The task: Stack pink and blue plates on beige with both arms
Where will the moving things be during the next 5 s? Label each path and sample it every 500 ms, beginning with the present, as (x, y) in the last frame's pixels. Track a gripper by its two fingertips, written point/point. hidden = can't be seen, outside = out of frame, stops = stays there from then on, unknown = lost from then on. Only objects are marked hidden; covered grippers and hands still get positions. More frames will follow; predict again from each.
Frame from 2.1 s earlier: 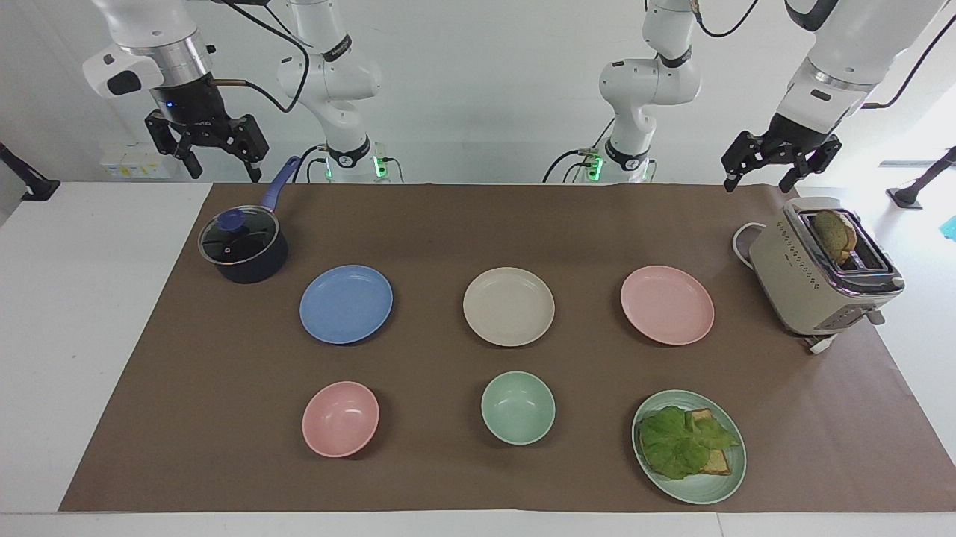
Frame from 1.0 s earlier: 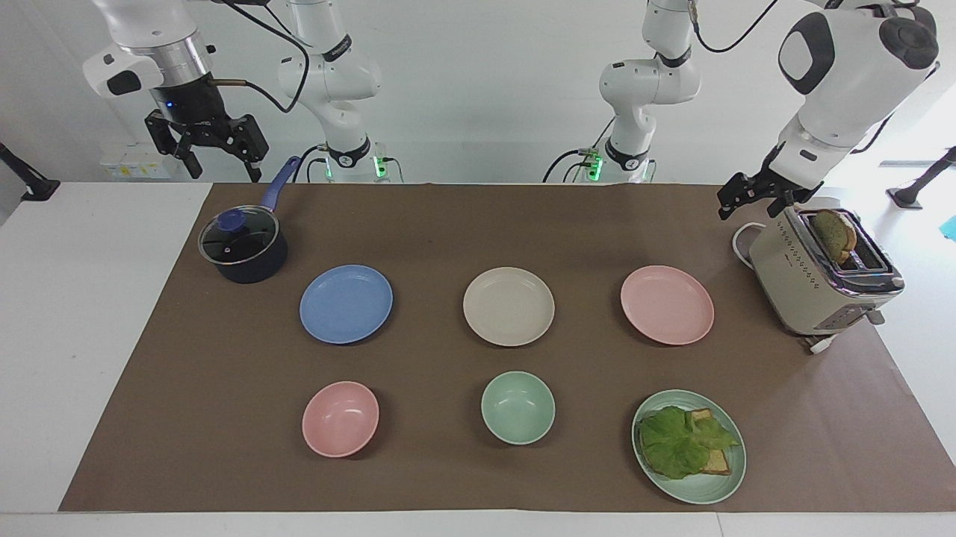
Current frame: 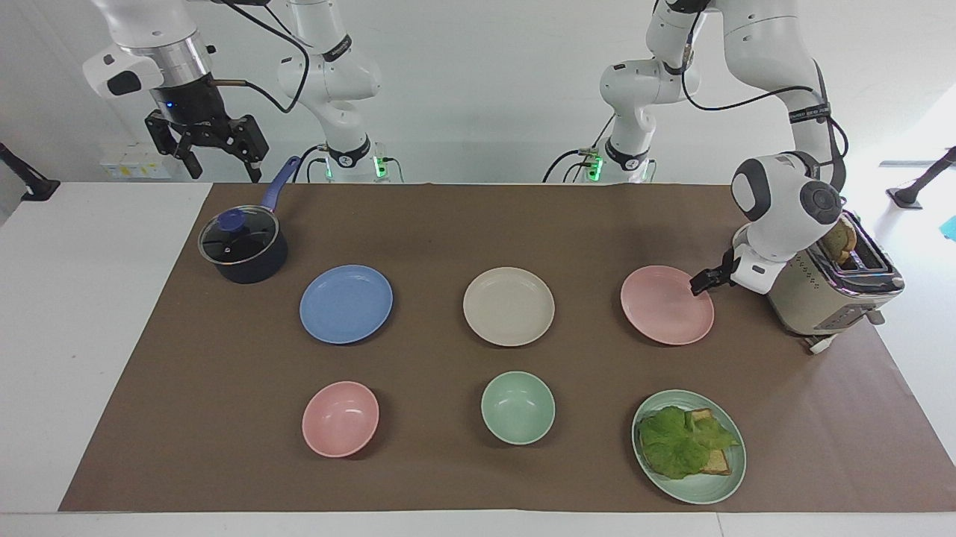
pink plate: (666, 304) (667, 303) (668, 297) (666, 287) (629, 278) (549, 286) (511, 296) (508, 298) stops
robot's left gripper: (695, 292)/(726, 282) (704, 290)/(709, 288) (703, 286)/(704, 286) (703, 265)/(704, 264) (613, 257)/(614, 257) (560, 274)/(561, 273) (545, 280)/(546, 279) (547, 279)/(548, 279) (548, 282)/(550, 281) (536, 285)/(564, 274) (576, 274)/(612, 263)
robot's right gripper: (200, 175)/(255, 179) (200, 175)/(255, 179) (200, 175)/(255, 179) (200, 175)/(255, 179) (200, 175)/(255, 179) (200, 175)/(255, 179) (200, 175)/(255, 179) (200, 175)/(255, 179) (200, 176)/(255, 180) (207, 207)/(261, 210) (240, 256)/(289, 259)

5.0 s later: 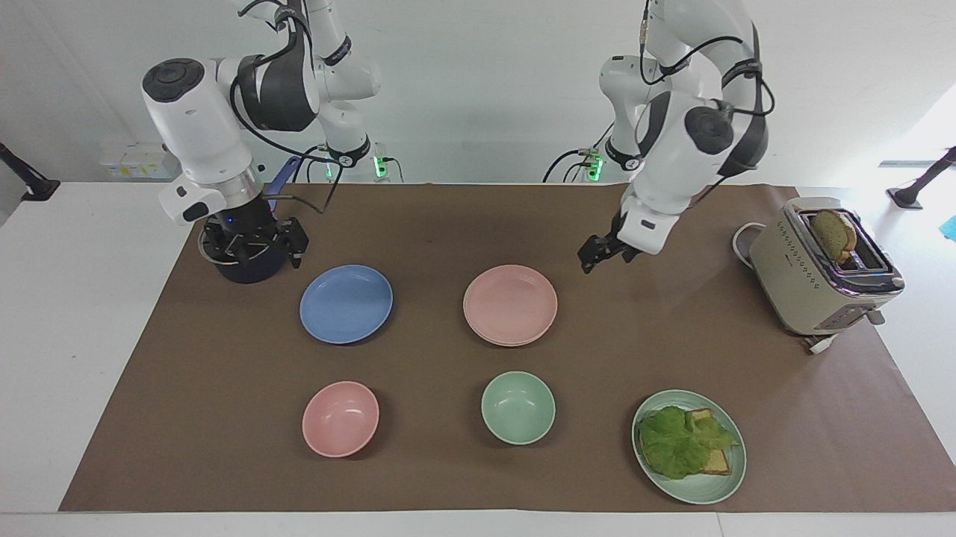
blue plate: (347, 303) (347, 303) (347, 303) (347, 303) (346, 303) (343, 302) (348, 297) (376, 291) (400, 289) (494, 286) (510, 292)
robot's left gripper: (582, 272)/(619, 262) (716, 222)/(759, 216) (751, 192)/(797, 190) (750, 193)/(799, 190) (747, 193)/(796, 190) (755, 193)/(803, 189) stops
robot's right gripper: (242, 259)/(291, 261) (278, 294)/(322, 293) (276, 297)/(317, 294) (279, 303)/(319, 301) (287, 304)/(315, 303) (300, 303)/(303, 303) (292, 293)/(294, 293) (339, 284)/(342, 284) (393, 281)/(395, 281) (453, 280)/(455, 280) (463, 288)/(465, 288)

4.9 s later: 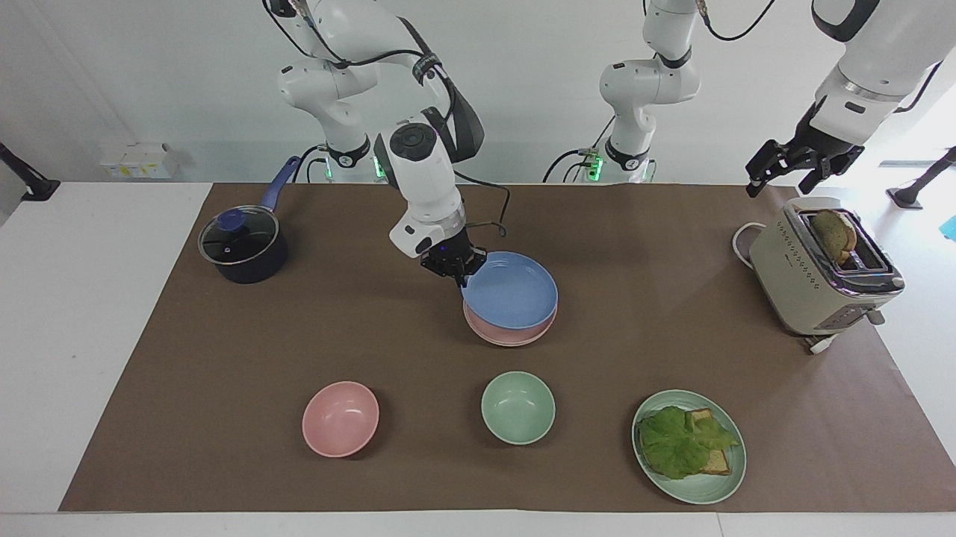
robot's right gripper: (462, 286)/(463, 286) (467, 294)/(469, 294) (462, 299)/(472, 298) (424, 306)/(465, 304) (357, 300)/(403, 301) (312, 280)/(362, 280) (259, 216)/(312, 216) (223, 193)/(278, 193) (207, 193)/(262, 192) stops

